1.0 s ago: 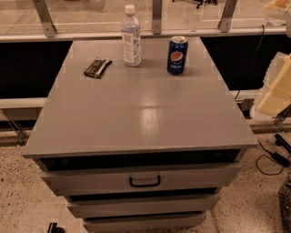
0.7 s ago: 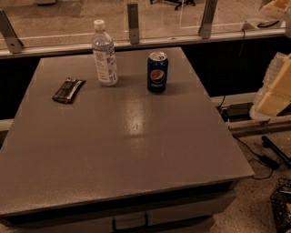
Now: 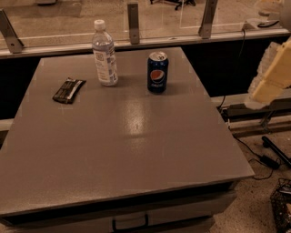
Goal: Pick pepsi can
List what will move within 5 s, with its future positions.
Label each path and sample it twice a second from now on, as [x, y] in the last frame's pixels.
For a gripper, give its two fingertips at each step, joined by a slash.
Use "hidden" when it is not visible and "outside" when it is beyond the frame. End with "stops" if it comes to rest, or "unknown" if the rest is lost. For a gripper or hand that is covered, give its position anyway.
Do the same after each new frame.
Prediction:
robot gripper: [251, 104]/[258, 5] [238, 82]/[249, 0] [223, 70]/[240, 0] [210, 67]/[228, 1] [204, 66]/[220, 8] [197, 68]/[211, 19] [187, 76]/[199, 31] [183, 80]/[192, 35] [178, 81]/[185, 36] [173, 81]/[179, 37] [168, 81]/[172, 37]

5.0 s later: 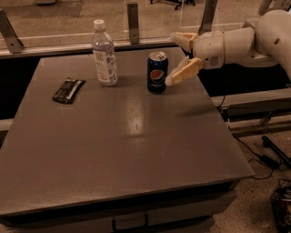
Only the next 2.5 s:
robot gripper: [168, 81]/[172, 37] [164, 83]/[168, 41] [161, 83]/[165, 44] [158, 85]/[162, 48] [153, 87]/[158, 50] [149, 87]/[154, 54]

